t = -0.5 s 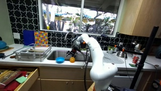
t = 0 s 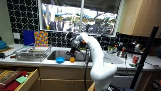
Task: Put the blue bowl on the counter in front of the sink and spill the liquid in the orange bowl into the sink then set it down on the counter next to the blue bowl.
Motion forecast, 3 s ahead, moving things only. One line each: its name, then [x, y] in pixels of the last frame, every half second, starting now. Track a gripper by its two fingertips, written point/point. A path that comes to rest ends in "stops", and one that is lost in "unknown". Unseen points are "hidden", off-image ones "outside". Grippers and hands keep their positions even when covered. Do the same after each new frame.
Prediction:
gripper: [72, 60]/[66, 58] [71, 61]/[66, 58] [71, 61]/[66, 59] [73, 61]/[67, 60] [74, 56]/[69, 55] [76, 50]/[71, 49] [76, 49]/[72, 48]

